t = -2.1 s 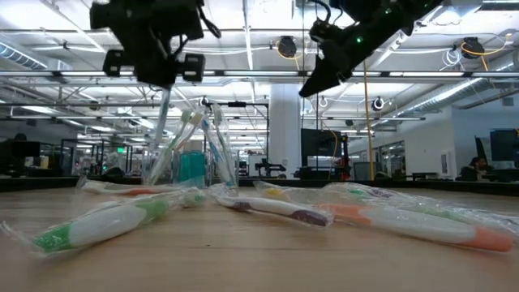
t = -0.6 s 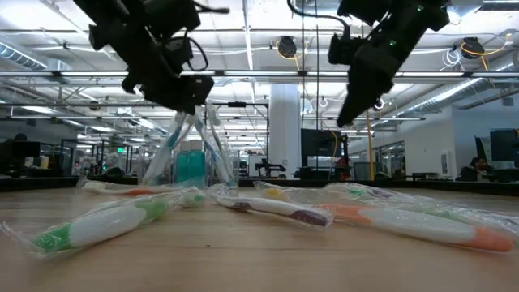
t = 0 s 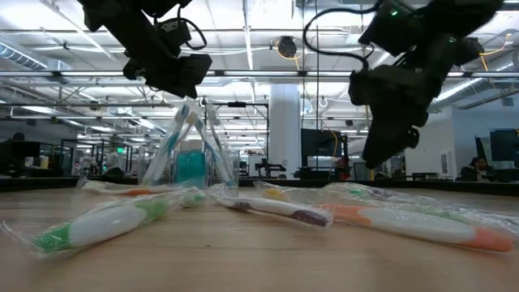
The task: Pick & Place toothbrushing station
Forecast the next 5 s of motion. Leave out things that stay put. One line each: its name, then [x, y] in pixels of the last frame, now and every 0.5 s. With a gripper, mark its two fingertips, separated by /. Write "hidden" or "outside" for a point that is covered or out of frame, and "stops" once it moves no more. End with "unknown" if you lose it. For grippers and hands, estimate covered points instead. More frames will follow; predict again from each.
wrapped purple toothbrush: [395, 197] [395, 197] [393, 197] [356, 158] [292, 103] [252, 86] [228, 117] [227, 138] [227, 146] stops
robot's left gripper: [186, 95]/[196, 95] [186, 95]/[197, 96] [187, 96]/[198, 96] [187, 96]/[197, 96] [187, 94]/[197, 95] [188, 79]/[198, 82] [181, 80]/[192, 84] [178, 83]/[189, 87] [178, 67]/[189, 68] [197, 70]/[207, 64] [197, 63]/[207, 52]
robot's right gripper: [363, 154]/[368, 162] [361, 164]/[366, 174] [352, 189]/[357, 197] [319, 153]/[320, 154] [280, 57]/[280, 58] [249, 55]/[250, 56] [228, 96]/[229, 97] [225, 127]/[227, 128] [224, 122]/[229, 125] [266, 114]/[270, 116] [313, 95]/[316, 99]

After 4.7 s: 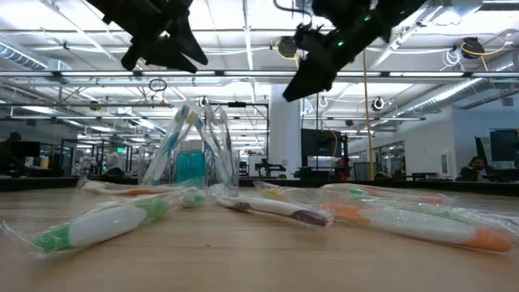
wrapped orange toothbrush: [133, 190] [133, 190] [133, 190] [133, 190] [133, 190] [134, 190] [135, 189] [132, 189] [127, 190] [110, 192] [100, 192]
robot's left gripper: [198, 70]/[208, 62] [196, 61]/[206, 48] [189, 108]/[202, 96] [114, 174]/[136, 169] [102, 193]/[125, 189] [113, 182]/[135, 177] [93, 188]/[116, 185] [95, 191]/[110, 189] [98, 190]/[100, 190] [89, 187]/[91, 187] [99, 182]/[101, 183]
robot's right gripper: [286, 97]/[290, 100] [315, 72]/[317, 77] [326, 74]/[328, 78] [326, 75]/[328, 79] [326, 75]/[328, 79] [328, 86]/[329, 89] [326, 70]/[328, 73] stops

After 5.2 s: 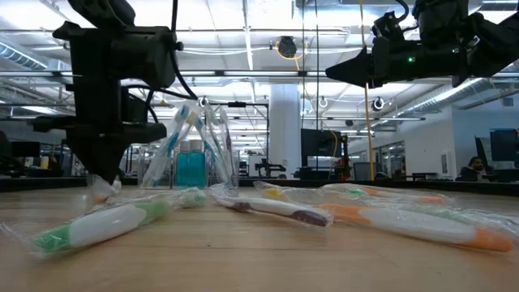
wrapped orange toothbrush: [102, 191] [98, 195] [95, 191] [116, 152] [145, 112] [160, 113] [163, 149] [166, 149] [168, 149] stops
robot's left gripper: [98, 182]/[105, 183] [93, 185]/[118, 185] [108, 191]/[111, 191] [137, 138]/[138, 138] [166, 84]/[166, 84] [170, 93]/[171, 93] [180, 115]/[180, 115] [183, 125]/[184, 125] [183, 119]/[192, 120] [181, 106]/[194, 106] [183, 91]/[195, 89]
robot's right gripper: [326, 71]/[328, 74] [326, 71]/[328, 74] [326, 72]/[328, 74] [326, 72]/[328, 75] [326, 75]/[328, 77] [327, 83]/[329, 86] [332, 102]/[333, 105] [337, 120]/[339, 123] [337, 126]/[338, 130] stops

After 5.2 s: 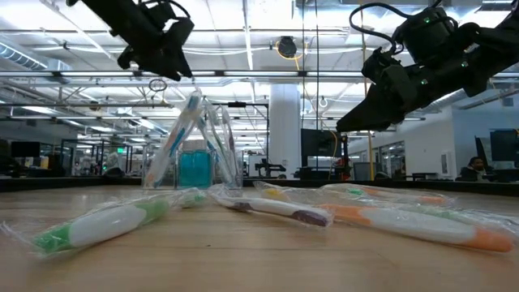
wrapped orange toothbrush: [385, 194] [385, 194] [385, 194] [385, 194] [385, 193] [384, 192] [327, 132] [269, 73] [245, 101] [232, 142] [233, 142]
robot's left gripper: [181, 79]/[192, 76] [182, 74]/[192, 70] [184, 72]/[193, 69] [185, 71]/[194, 68] [187, 68]/[196, 66] [187, 68]/[196, 66] [187, 68]/[196, 67] [188, 66]/[197, 64] [191, 61]/[200, 59] [188, 67]/[197, 65] [185, 76]/[194, 73]
robot's right gripper: [338, 123]/[338, 127] [331, 112]/[332, 116] [299, 68]/[299, 74] [344, 160]/[349, 161] [344, 179]/[350, 180] [344, 188]/[351, 189] [338, 186]/[339, 186] [259, 53]/[259, 53] [233, 74]/[234, 74] [234, 122]/[234, 122] [238, 120]/[241, 121]

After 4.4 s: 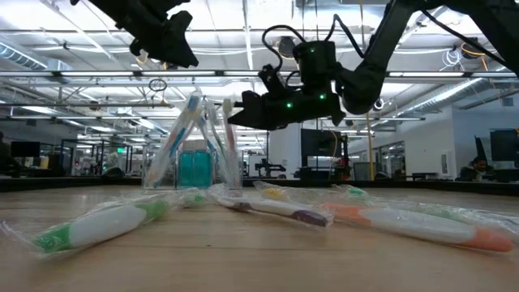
wrapped green toothbrush: [115, 221] [115, 221] [115, 221] [115, 221] [115, 221] [115, 221] [111, 218] [104, 180] [141, 73] [151, 75] [172, 79]
robot's left gripper: [189, 65]/[198, 63] [187, 74]/[196, 71] [181, 82]/[190, 77] [187, 80]/[195, 70] [231, 41]/[236, 14] [229, 52]/[248, 29] [181, 201]/[208, 200] [180, 186]/[181, 186] [190, 49]/[192, 49] [183, 49]/[184, 49] [188, 69]/[188, 69]
robot's right gripper: [233, 121]/[233, 121] [236, 121]/[238, 122] [234, 116]/[241, 116] [286, 110]/[289, 110] [307, 80]/[311, 83] [312, 81]/[315, 84] [322, 95]/[321, 95] [312, 84]/[311, 84] [311, 82]/[310, 83] [305, 75]/[306, 77] [299, 76]/[302, 79]

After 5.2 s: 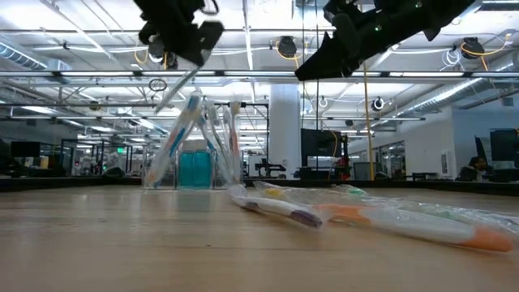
wrapped green toothbrush: [183, 81] [197, 87] [186, 108] [175, 129] [169, 142] [170, 142] [170, 141] stops
robot's left gripper: [201, 65]/[202, 65] [213, 59]/[214, 58] [197, 77]/[197, 77] [175, 108]/[176, 107] [177, 126]/[180, 125] [178, 132]/[185, 131] [174, 134]/[185, 133] [168, 121]/[184, 119] [174, 81]/[187, 72] [190, 40]/[198, 34] [193, 46]/[200, 36]
robot's right gripper: [297, 74]/[300, 77] [297, 73]/[300, 77] [305, 87]/[308, 91] [304, 86]/[308, 91] [291, 61]/[293, 67] [290, 51]/[290, 60] [294, 56]/[295, 68] [303, 75]/[301, 82] [300, 80]/[300, 89] [272, 89]/[272, 97] [288, 170]/[292, 177]

